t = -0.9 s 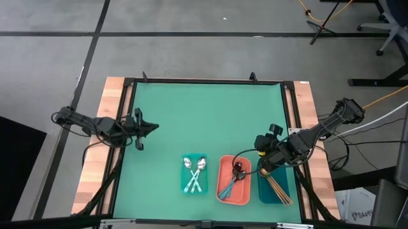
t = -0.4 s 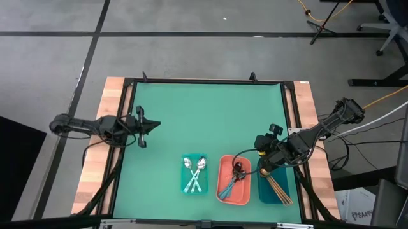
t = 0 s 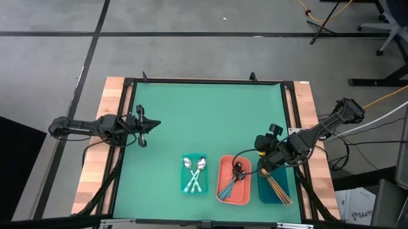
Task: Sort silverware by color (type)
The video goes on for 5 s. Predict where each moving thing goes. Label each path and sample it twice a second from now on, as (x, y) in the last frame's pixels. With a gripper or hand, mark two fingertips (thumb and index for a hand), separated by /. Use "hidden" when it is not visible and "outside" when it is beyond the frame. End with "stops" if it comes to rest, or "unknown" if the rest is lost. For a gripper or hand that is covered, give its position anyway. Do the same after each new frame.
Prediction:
yellow broom: hidden hidden hidden hidden hidden hidden hidden hidden hidden (95, 61) (118, 47)
human hand: outside outside outside outside outside outside outside outside outside (48, 46)/(52, 50) (84, 24)/(85, 29)
robot's right gripper: (258, 148)/(260, 141) (257, 148)/(260, 141) (257, 148)/(259, 142) (250, 152)/(252, 146) (247, 154)/(249, 147) (238, 157)/(238, 154) (239, 152)/(239, 152) (264, 133)/(264, 133) (273, 127)/(273, 127) (270, 133)/(270, 133) (262, 142)/(262, 142)

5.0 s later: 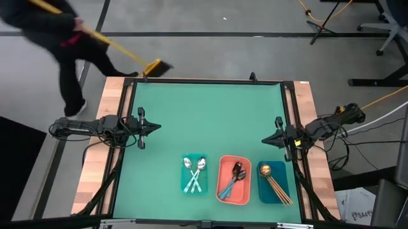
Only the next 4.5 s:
yellow broom: (118, 47) (178, 33) (223, 30) (244, 33) hidden hidden hidden hidden hidden hidden
robot's right gripper: (262, 142)/(262, 142) (258, 146)/(258, 146) (254, 142)/(254, 142) (252, 137)/(252, 137) (252, 137)/(252, 137) (255, 136)/(255, 136) (256, 135)/(256, 135) (255, 132)/(255, 132) stops

